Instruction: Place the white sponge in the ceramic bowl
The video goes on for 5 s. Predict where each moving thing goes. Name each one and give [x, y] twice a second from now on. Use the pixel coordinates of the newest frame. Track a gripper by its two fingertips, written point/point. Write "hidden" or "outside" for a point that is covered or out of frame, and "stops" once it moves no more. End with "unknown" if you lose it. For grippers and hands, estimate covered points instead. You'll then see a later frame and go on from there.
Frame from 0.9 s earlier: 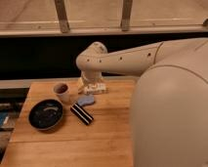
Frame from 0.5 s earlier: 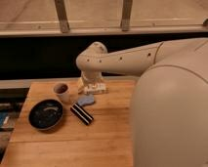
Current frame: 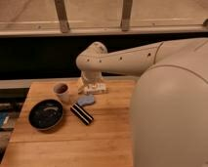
robot's right gripper: [80, 89]/[100, 81] [80, 89]/[100, 81] [80, 89]/[100, 81] [79, 90]/[99, 80] [76, 100]/[92, 87] [75, 99]/[93, 90] [76, 102]/[94, 94] [77, 102]/[94, 95] [78, 104]/[95, 99] [78, 105]/[93, 100] [82, 103]/[87, 101]

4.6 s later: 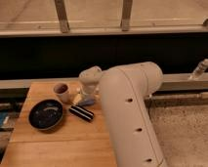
pale blue-white sponge: [86, 101] [82, 101] [78, 101] [75, 100] [75, 98] [74, 96] [62, 98] [46, 101] [41, 104] [45, 108] [48, 112]
black can with white stripes: [81, 113] [79, 116] [78, 118] [76, 119] stops
robot's right gripper: [79, 105]/[91, 100] [83, 103]/[86, 102] [81, 99]/[82, 99] [82, 93]/[83, 93] [86, 90]/[87, 90] [80, 91]/[82, 90] [69, 92]/[70, 91] [52, 93]/[53, 92] [44, 98]/[50, 94] [39, 101]/[55, 90] [38, 101]/[56, 89]

